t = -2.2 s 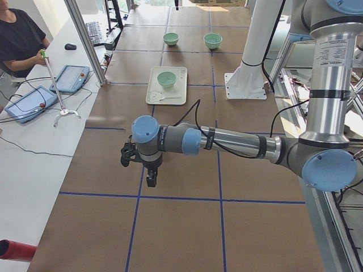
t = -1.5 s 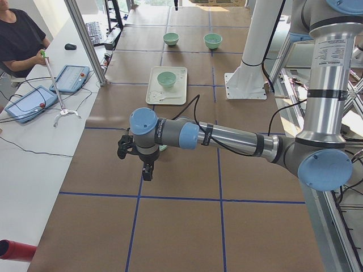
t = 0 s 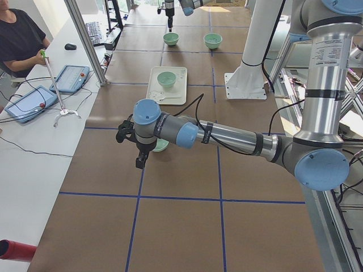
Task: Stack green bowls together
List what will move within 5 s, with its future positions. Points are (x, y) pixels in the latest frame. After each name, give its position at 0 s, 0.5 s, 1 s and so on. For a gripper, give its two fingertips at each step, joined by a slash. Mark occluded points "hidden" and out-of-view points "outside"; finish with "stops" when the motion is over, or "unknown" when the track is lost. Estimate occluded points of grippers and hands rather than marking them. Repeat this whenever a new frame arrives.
green bowl: (171, 39) (168, 39) (166, 39) (164, 42) (166, 55) (167, 64) (166, 70) (166, 76) stops
left gripper: (139, 168)/(142, 164) (138, 166)/(141, 163) (138, 165)/(141, 162) (137, 164)/(140, 160) (137, 163)/(140, 160) (137, 163)/(140, 160) (136, 163)/(140, 159) (136, 162)/(140, 159) (140, 160)/(143, 156) (145, 157)/(147, 153) (150, 154)/(152, 149)
right gripper: (170, 32)/(171, 31) (168, 34)/(169, 33) (166, 36)/(167, 35) (166, 40)/(167, 39) (168, 53)/(169, 52) (169, 61)/(170, 60) (169, 66)/(170, 64) (168, 71)/(169, 69) (167, 65)/(169, 63) (166, 55)/(169, 53) (165, 46)/(170, 43)

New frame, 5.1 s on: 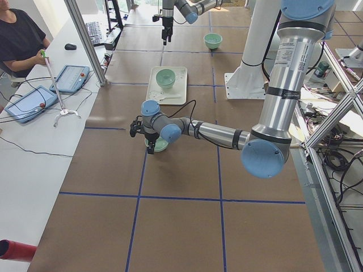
green bowl: (158, 143) (157, 143) (159, 122) (161, 99) (164, 78) stops
left gripper: (150, 154)/(152, 149) (152, 153)/(153, 150) (156, 131)/(157, 129) (160, 107)/(161, 105) (164, 84)/(166, 82) (164, 83)/(166, 81) (162, 84)/(164, 82) (156, 91)/(158, 89) (140, 115)/(144, 114) (124, 138)/(129, 139) (123, 163)/(129, 164)
right gripper: (164, 45)/(170, 42) (164, 45)/(170, 42) (164, 42)/(169, 39) (164, 39)/(169, 36) (164, 37)/(169, 33) (164, 37)/(169, 33) (164, 37)/(169, 33) (165, 34)/(169, 31) (166, 23)/(169, 20) (167, 11)/(169, 10) (169, 5)/(170, 4)

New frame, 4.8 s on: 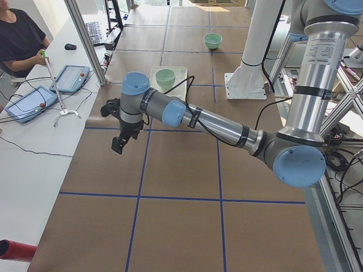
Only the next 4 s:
left gripper: (115, 151)/(121, 153) (133, 178)/(139, 177) (140, 191)/(146, 189) (141, 193)/(147, 192) (144, 194)/(151, 192) (148, 194)/(155, 192) (148, 195)/(155, 193) stops
right gripper: (168, 5)/(169, 5) (171, 5)/(172, 4) (173, 6)/(175, 5) (175, 7)/(176, 6) stops

